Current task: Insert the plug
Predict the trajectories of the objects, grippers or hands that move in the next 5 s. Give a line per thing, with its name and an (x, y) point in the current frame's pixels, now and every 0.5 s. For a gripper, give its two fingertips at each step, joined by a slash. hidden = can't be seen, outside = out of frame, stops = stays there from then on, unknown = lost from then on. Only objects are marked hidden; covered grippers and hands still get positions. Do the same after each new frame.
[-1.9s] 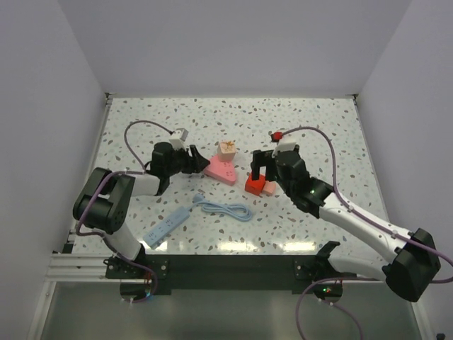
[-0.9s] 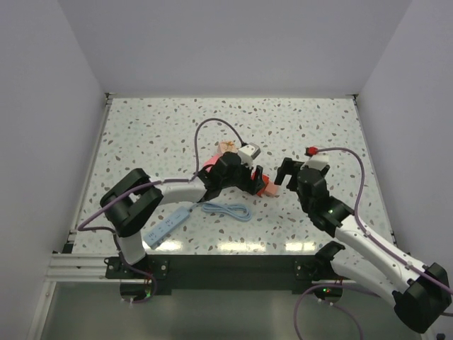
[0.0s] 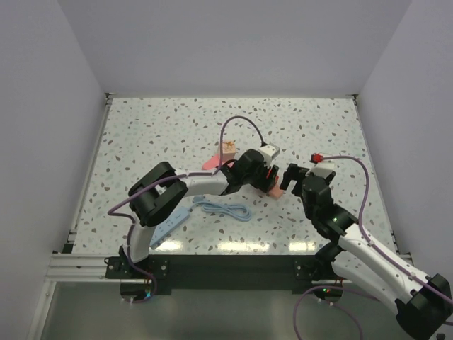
red cube plug: (268, 180) (245, 167) (248, 157) (248, 159) (246, 159) (244, 159) hidden hidden (244, 161) (239, 166) (237, 168)
robot's left gripper: (261, 175)/(274, 183) (238, 164)/(251, 166) (240, 157)/(253, 153) (241, 161)/(253, 151) (242, 163)/(253, 153) (239, 167)/(250, 156) (240, 169)/(254, 155) (230, 163)/(243, 149) (211, 163)/(226, 155) (200, 171)/(213, 167) (205, 170)/(216, 167)
robot's right gripper: (285, 173)/(310, 176) (271, 174)/(295, 170) (255, 180)/(278, 169) (245, 178)/(267, 165) (238, 175)/(259, 160) (239, 172)/(255, 160) (240, 171)/(256, 159) (241, 173)/(257, 162) (240, 172)/(254, 161) (237, 174)/(246, 160) (237, 176)/(243, 162)

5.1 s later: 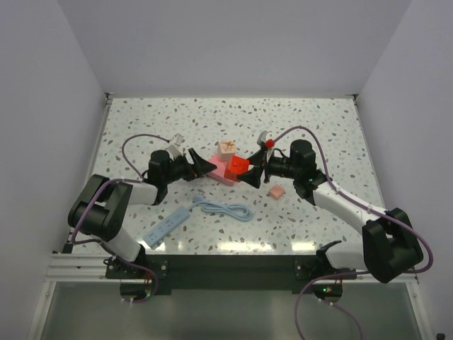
beige cube plug: (226, 150) (226, 150) (226, 150) (233, 151) (241, 156) stops
robot's left gripper: (205, 169)/(216, 166) (198, 169)/(211, 165) (202, 170)/(214, 165) (210, 167)/(215, 165) (215, 164)/(220, 164) stops
robot's right gripper: (237, 176)/(243, 162) (238, 176)/(244, 161) (238, 175)/(244, 161) (238, 174)/(245, 160) (238, 177)/(246, 164) (236, 183)/(244, 171) (235, 181)/(243, 169) (234, 181)/(243, 169) (235, 181)/(243, 169) (235, 181)/(243, 169) (232, 178)/(240, 167)

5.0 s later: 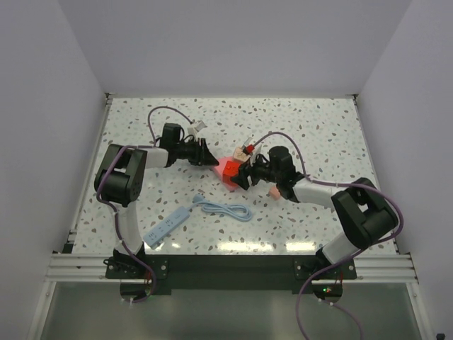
red cube plug: (232, 172) (228, 172) (224, 172) (223, 168) (223, 163) (222, 159) (229, 167) (235, 174) stops
pink triangular socket block: (228, 171) (225, 169) (222, 164) (223, 160) (224, 155) (225, 151) (230, 159) (233, 167) stops
robot's left gripper: (213, 162)/(218, 163) (210, 157)/(215, 158) (208, 149)/(212, 150) (206, 151)/(208, 152) (208, 151)/(209, 151) (207, 158)/(207, 158) (206, 155)/(206, 155) (213, 147)/(218, 148) (221, 154)/(229, 154) (218, 157)/(227, 157) (223, 158)/(226, 159)
robot's right gripper: (232, 178)/(240, 167) (226, 180)/(236, 169) (222, 182)/(233, 173) (218, 176)/(230, 168) (217, 172)/(229, 165) (220, 165)/(234, 159) (227, 176)/(240, 169) (234, 185)/(247, 178) (236, 187)/(249, 180) (236, 187)/(249, 180) (232, 184)/(245, 177)

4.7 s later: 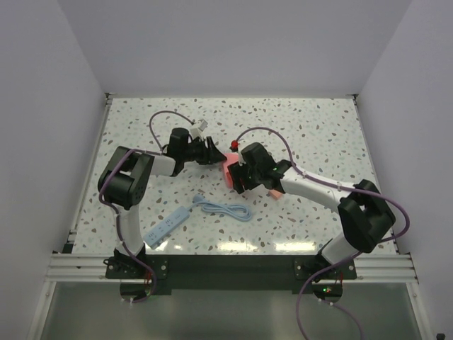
red cube plug: (236, 177) (233, 175) (238, 178) (241, 179) (240, 179) (235, 177) (230, 186) (226, 181) (224, 179) stops
pink triangular socket block: (234, 169) (234, 167) (235, 168) (236, 169) (238, 171) (234, 173) (224, 172) (222, 172) stops
robot's left gripper: (219, 158)/(226, 158) (221, 160)/(228, 160) (220, 158)/(229, 158) (226, 157)/(235, 157) (231, 159)/(235, 158) (225, 162)/(230, 162) (209, 163)/(215, 162) (207, 164)/(213, 162) (206, 163)/(212, 161) (207, 162)/(213, 160) (209, 160)/(215, 159)
robot's right gripper: (235, 187)/(248, 179) (232, 184)/(244, 177) (238, 190)/(251, 183) (240, 189)/(254, 181) (239, 189)/(253, 181) (236, 186)/(248, 177) (234, 195)/(243, 185) (228, 187)/(237, 176) stops

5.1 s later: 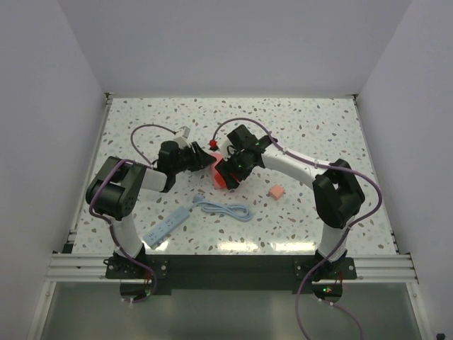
red cube plug: (224, 178) (220, 175) (220, 173) (220, 172) (219, 171) (217, 170) (216, 169) (216, 170) hidden hidden hidden
robot's right gripper: (229, 187)/(237, 176) (225, 184)/(234, 173) (222, 183)/(233, 172) (220, 181)/(231, 171) (219, 181)/(230, 171) (219, 181)/(230, 171) (214, 172)/(228, 161) (215, 174)/(228, 163) (213, 173)/(227, 162) (209, 172)/(222, 160) (209, 173)/(222, 161)

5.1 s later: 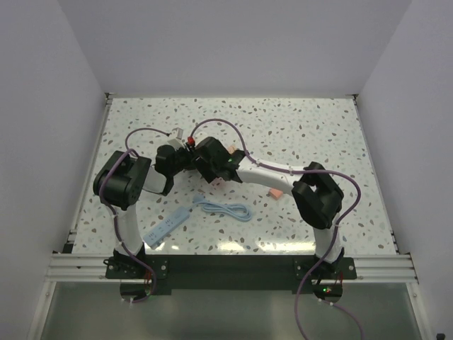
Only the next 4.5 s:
pink triangular socket block: (222, 167) (221, 167) (222, 168) (224, 169) (224, 168) (224, 168) (225, 167) (235, 163) (247, 161) (252, 163)
beige cube plug: (231, 154) (230, 154) (232, 155) (234, 156) (235, 156) (235, 156) (236, 155) (247, 152) (259, 151) (264, 153)
robot's left gripper: (205, 157)/(210, 156) (205, 157)/(210, 157) (205, 157)/(211, 157) (206, 157)/(211, 157) (208, 158)/(211, 158) (208, 157)/(210, 157) (208, 157)/(210, 157) (201, 160)/(208, 159) (183, 157)/(199, 156) (172, 165)/(190, 163)
robot's right gripper: (209, 172)/(222, 161) (209, 173)/(222, 161) (208, 175)/(221, 166) (209, 174)/(222, 166) (210, 175)/(223, 168) (210, 175)/(223, 168) (210, 175)/(223, 168) (216, 169)/(230, 162) (230, 164)/(244, 159) (237, 171)/(254, 164)

